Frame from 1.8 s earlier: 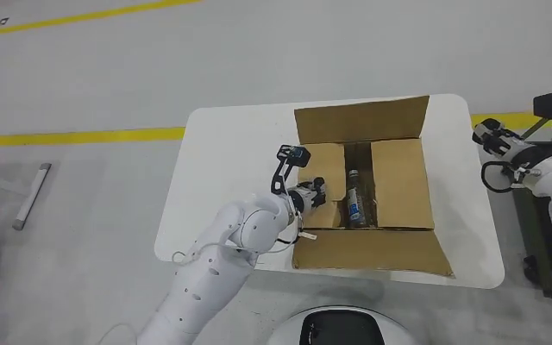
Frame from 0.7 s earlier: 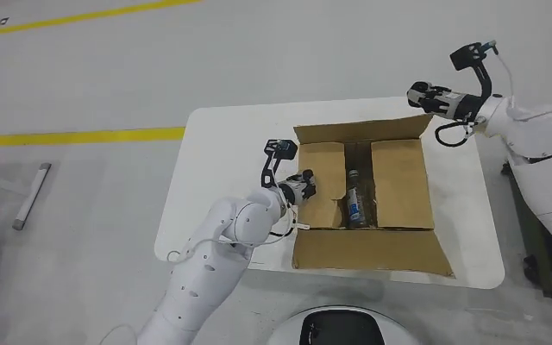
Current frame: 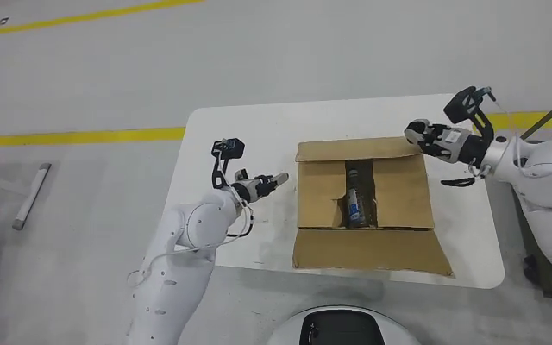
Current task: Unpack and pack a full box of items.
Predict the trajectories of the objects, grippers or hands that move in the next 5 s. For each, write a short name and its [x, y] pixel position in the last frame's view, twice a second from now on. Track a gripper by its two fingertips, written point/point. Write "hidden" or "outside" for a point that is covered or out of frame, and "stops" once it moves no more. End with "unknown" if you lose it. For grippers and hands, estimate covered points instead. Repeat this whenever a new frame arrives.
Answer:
robot's left gripper: [244, 179]/[289, 177] [236, 182]/[281, 178] [234, 186]/[281, 197] [230, 205]/[274, 232] [238, 214]/[271, 258] [270, 216]/[301, 268] [274, 179]/[310, 229] [277, 164]/[316, 205] [272, 167]/[311, 206] [258, 171]/[298, 210] [238, 190]/[279, 226]
robot's right gripper: [403, 132]/[403, 132] [387, 149]/[388, 148] [385, 156]/[385, 156] [386, 157]/[386, 157] [387, 155]/[387, 155] [388, 154]/[389, 154] [415, 125]/[415, 125] [445, 105]/[446, 104] [391, 144]/[391, 144] [377, 166]/[377, 165] [377, 165]/[377, 165]

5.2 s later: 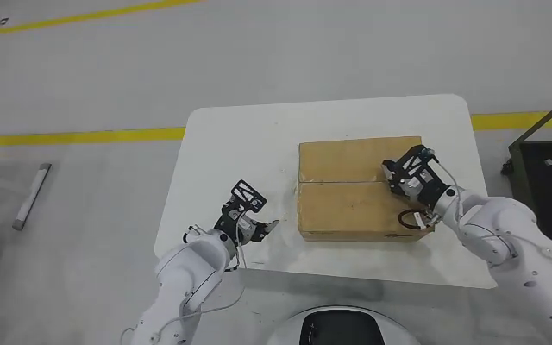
clear packing tape strip: [292, 187] [292, 187] [292, 187] [291, 185] [288, 178] [291, 169] [306, 166] [323, 168] [342, 175] [360, 181] [364, 182]
robot's left gripper: [238, 190]/[279, 226] [239, 199]/[278, 228] [261, 182]/[299, 211] [261, 166]/[304, 192] [257, 153]/[303, 177] [250, 142]/[300, 163] [273, 126]/[324, 155] [320, 123]/[368, 164] [367, 132]/[409, 182] [358, 120]/[405, 166] [267, 142]/[320, 171]
robot's right gripper: [380, 166]/[380, 165] [380, 166]/[380, 166] [382, 165]/[383, 165] [381, 166]/[381, 166] [383, 164]/[384, 163] [383, 162]/[383, 162] [393, 155]/[394, 154] [456, 137]/[456, 137] [490, 147]/[491, 147] [468, 170]/[503, 154] [465, 174]/[514, 150]

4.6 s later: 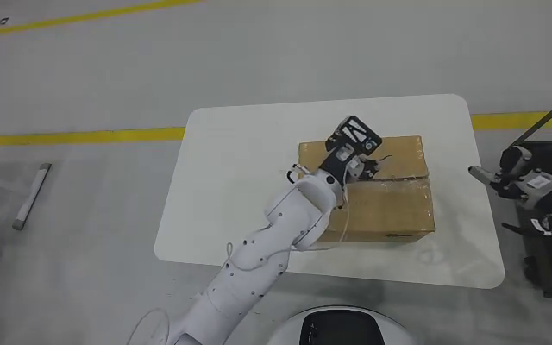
robot's left gripper: [343, 119]/[391, 162] [255, 149]/[308, 175] [246, 154]/[300, 179] stops
robot's right gripper: [467, 172]/[508, 152] [461, 171]/[504, 151] [431, 158]/[438, 158] [411, 164]/[421, 165] [411, 165]/[425, 166] [407, 167]/[418, 166] [406, 168]/[410, 168] [408, 166]/[408, 166] [408, 166]/[417, 164] [410, 170]/[420, 167] [411, 175]/[419, 172]

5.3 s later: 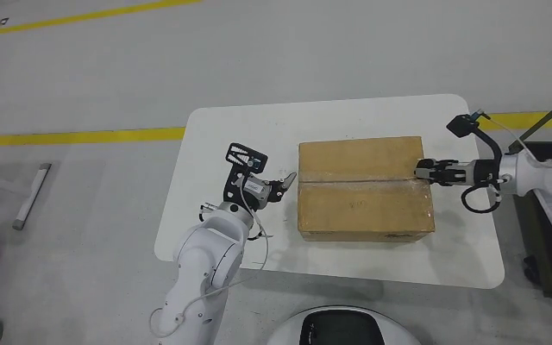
robot's left gripper: [244, 154]/[298, 178] [244, 154]/[298, 178] [258, 155]/[310, 183] [259, 156]/[312, 185] [306, 153]/[334, 173] [338, 172]/[339, 172] [340, 177]/[340, 177] [352, 178]/[353, 178] [373, 176]/[373, 176] [331, 149]/[373, 183] [241, 147]/[296, 169]
robot's right gripper: [411, 173]/[414, 172] [416, 163]/[416, 163] [413, 166]/[413, 165] [413, 163]/[413, 162] [414, 166]/[414, 166] [415, 167]/[415, 167] [413, 168]/[420, 162] [435, 161]/[463, 142] [457, 158]/[488, 143] [462, 136]/[465, 134] [398, 157]/[399, 157]

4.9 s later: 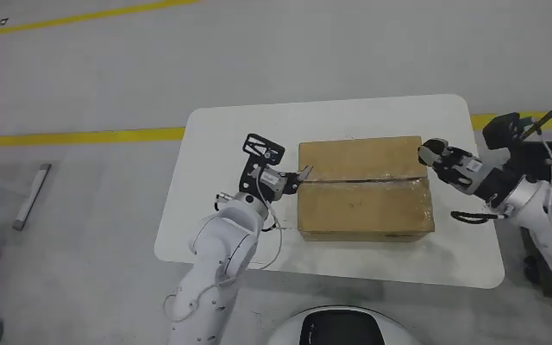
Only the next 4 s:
brown cardboard box: [365, 189] [365, 189] [365, 188] [366, 188] [371, 187] [372, 187] [361, 187] [348, 187] [338, 186]
clear packing tape strip: [364, 183] [364, 182] [364, 182] [365, 181] [370, 180] [371, 179] [361, 179] [349, 178] [339, 177]
robot's left gripper: [260, 144]/[314, 171] [214, 155]/[272, 171] [215, 155]/[273, 171] [215, 155]/[273, 171] [215, 155]/[273, 171] [215, 155]/[273, 171] [215, 155]/[273, 172] [216, 161]/[274, 177] [213, 163]/[273, 179]
robot's right gripper: [415, 149]/[415, 149] [358, 172]/[358, 172] [366, 176]/[366, 176] [391, 171]/[391, 171] [408, 168]/[408, 168] [418, 171]/[418, 171] [458, 148]/[458, 148] [415, 177]/[415, 177] [432, 149]/[432, 149]

